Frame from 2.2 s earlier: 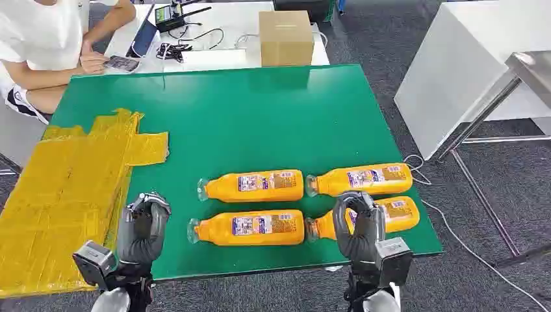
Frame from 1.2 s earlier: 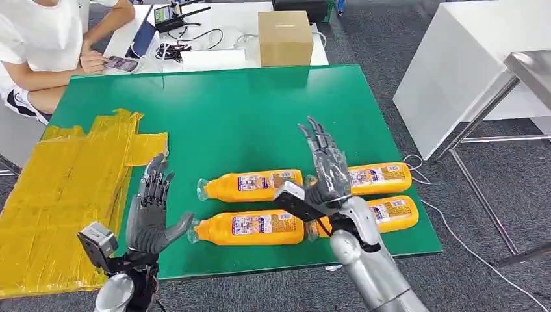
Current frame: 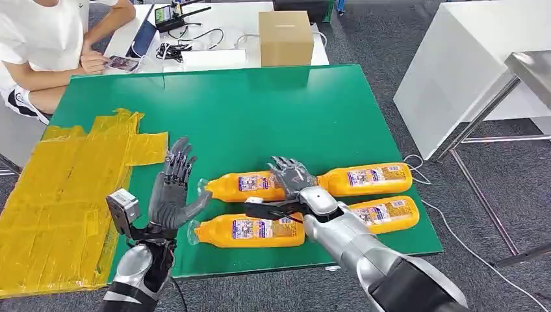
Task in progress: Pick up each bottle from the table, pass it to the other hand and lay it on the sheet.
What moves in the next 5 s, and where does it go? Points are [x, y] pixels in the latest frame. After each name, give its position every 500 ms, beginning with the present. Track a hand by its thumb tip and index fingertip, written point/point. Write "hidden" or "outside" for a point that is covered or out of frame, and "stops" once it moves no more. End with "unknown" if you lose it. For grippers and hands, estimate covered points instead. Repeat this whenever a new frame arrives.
orange detergent bottle: [253, 186] [255, 183] [257, 181] [258, 180] [258, 180] [257, 179] [257, 181] [257, 184] [261, 183] [267, 172] [279, 147]
left robot hand: [209, 193]/[195, 156] [213, 192]/[199, 158] [215, 192]/[202, 159] [215, 193]/[203, 159] [216, 194]/[205, 161] [216, 195]/[207, 162] [218, 195]/[208, 163] [219, 196]/[210, 165] [219, 196]/[210, 165] [219, 193]/[208, 162] [216, 185]/[203, 155]
right robot hand: [271, 196]/[268, 164] [285, 193]/[287, 160] [286, 192]/[288, 161] [284, 192]/[286, 159] [279, 194]/[279, 160] [274, 196]/[272, 160] [269, 197]/[262, 165] [272, 199]/[264, 169] [275, 199]/[268, 169] [277, 192]/[276, 163] [276, 176]/[291, 147]

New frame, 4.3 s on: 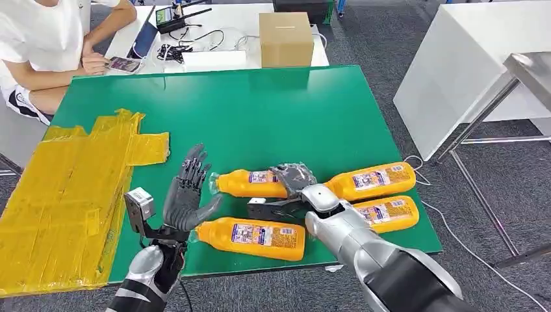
orange detergent bottle: [263, 183] [274, 157] [286, 131] [284, 126] [274, 134] [269, 137] [272, 130] [219, 166] [204, 177] [198, 175] [191, 174]
left robot hand: [220, 196]/[210, 165] [217, 188]/[205, 157] [215, 181]/[199, 150] [218, 179]/[203, 147] [226, 182]/[212, 146] [234, 187]/[222, 147] [241, 197]/[231, 153] [235, 190]/[225, 147] [225, 191]/[222, 149] [220, 185]/[216, 158] [215, 181]/[209, 159]
right robot hand: [277, 198]/[270, 169] [276, 182]/[285, 153] [276, 166]/[300, 137] [271, 164]/[301, 135] [263, 171]/[292, 141] [262, 173]/[289, 143] [271, 168]/[292, 131] [236, 199]/[241, 151] [219, 209]/[222, 162] [214, 208]/[212, 161] [209, 208]/[212, 163]

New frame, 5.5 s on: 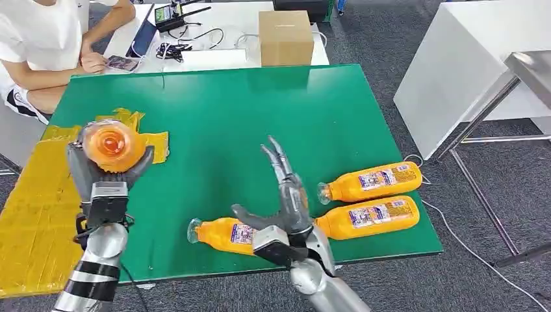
orange detergent bottle: [114, 148] [57, 162] [76, 193] [98, 200] [112, 186] [118, 184] [123, 188] [123, 194] stops
left robot hand: [152, 147]/[127, 129] [86, 172]/[88, 136] [106, 210]/[114, 177] [121, 214]/[128, 181] [130, 209]/[134, 171] [133, 209]/[139, 166] [150, 203]/[150, 159] [140, 161]/[83, 116] [133, 164]/[78, 121] [142, 168]/[90, 125] [145, 174]/[93, 132]
right robot hand: [233, 207]/[261, 145] [301, 205]/[344, 159] [296, 203]/[335, 155] [287, 206]/[324, 158] [278, 208]/[313, 158] [273, 209]/[307, 159] [265, 218]/[288, 158] [255, 252]/[252, 193] [257, 261]/[237, 215] [251, 257]/[236, 209] [250, 254]/[236, 207]
human hand on the left: [108, 59]/[104, 67] [108, 59]/[105, 67] [111, 62]/[106, 68] [110, 61]/[104, 68] [112, 62]/[105, 68] [114, 64]/[106, 69] [113, 63]/[106, 69] [113, 62]/[106, 68] [117, 62]/[107, 68] [106, 57]/[100, 66] [79, 129]/[69, 150]

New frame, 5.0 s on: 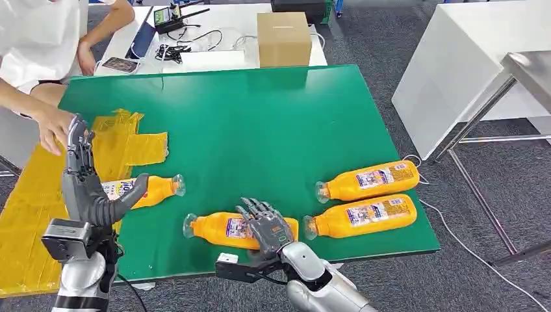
orange detergent bottle: [123, 193] [118, 197] [92, 181] [73, 124] [107, 68] [114, 66] stops
orange detergent bottle: [242, 231] [243, 224] [250, 214] [265, 189] [271, 172] [293, 146] [273, 153] [233, 170] [217, 180] [210, 182] [206, 178]
left robot hand: [145, 174]/[93, 132] [145, 174]/[93, 132] [144, 172]/[92, 129] [141, 172]/[88, 129] [154, 176]/[111, 134] [212, 197]/[204, 153] [223, 198]/[220, 158] [222, 195]/[219, 156] [220, 197]/[224, 158] [217, 193]/[226, 158] [212, 181]/[218, 156]
right robot hand: [250, 254]/[236, 207] [248, 244]/[237, 207] [253, 234]/[245, 198] [261, 215]/[264, 177] [265, 199]/[278, 161] [284, 176]/[311, 144] [266, 182]/[291, 146] [236, 199]/[252, 158] [223, 210]/[235, 168] [216, 212]/[227, 169] [214, 209]/[228, 163]
human hand on the left: [79, 129]/[69, 150] [102, 175]/[80, 194] [69, 166]/[54, 187] [62, 113]/[57, 132] [95, 74]/[116, 98] [96, 74]/[102, 92] [97, 59]/[95, 69] stops

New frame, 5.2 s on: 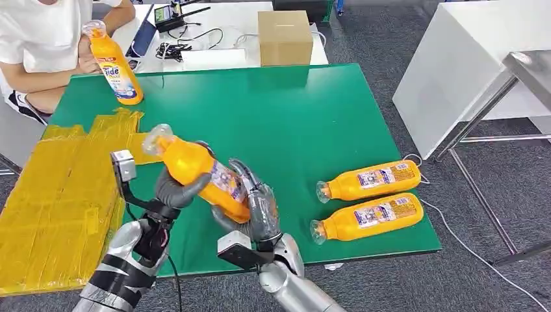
orange detergent bottle: [203, 176] [176, 164] [124, 155] [86, 152] [95, 170] [102, 186] [104, 190] [110, 194] [116, 193] stops
left robot hand: [209, 176]/[214, 155] [174, 155]/[175, 140] [139, 160]/[142, 131] [114, 167]/[118, 129] [122, 179]/[124, 145] [128, 189]/[125, 151] [133, 195]/[129, 156] [152, 199]/[141, 160] [171, 205]/[152, 162] [170, 219]/[155, 168] [177, 216]/[166, 167]
right robot hand: [214, 208]/[230, 160] [219, 206]/[257, 144] [242, 198]/[293, 134] [261, 192]/[322, 127] [260, 194]/[317, 128] [256, 196]/[305, 130] [253, 197]/[300, 131] [257, 198]/[302, 134] [274, 195]/[307, 135] [300, 185]/[305, 130] [341, 170]/[320, 124]
human hand on the left: [98, 59]/[97, 68] [98, 59]/[97, 68] [98, 59]/[97, 68] [98, 59]/[97, 68] [98, 59]/[97, 68] [98, 59]/[97, 68] [98, 59]/[97, 68] [98, 59]/[97, 68] [99, 59]/[98, 68] [95, 57]/[94, 67] [86, 91]/[86, 106]

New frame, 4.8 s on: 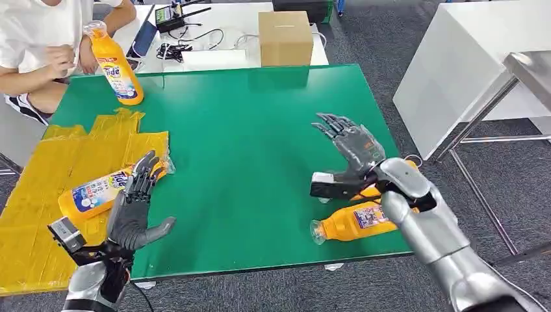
orange detergent bottle: [115, 186] [116, 192] [80, 181] [50, 106] [69, 74] [82, 67] stops
left robot hand: [174, 219]/[164, 167] [181, 212]/[171, 166] [186, 213]/[176, 170] [189, 212]/[179, 172] [192, 212]/[183, 174] [195, 210]/[186, 174] [194, 213]/[186, 177] stops
right robot hand: [331, 177]/[312, 124] [355, 161]/[333, 123] [375, 160]/[357, 125] [382, 168]/[366, 133] [382, 170]/[366, 135] [381, 179]/[365, 141] [382, 178]/[366, 136] [384, 176]/[365, 134] [386, 181]/[368, 141] [387, 188]/[369, 149] [386, 193]/[368, 154]
human hand on the left: [71, 49]/[73, 59] [107, 155]/[104, 175] [82, 164]/[67, 189] [44, 98]/[50, 126] [57, 78]/[67, 102] [74, 69]/[80, 83] [81, 63]/[87, 71] stops

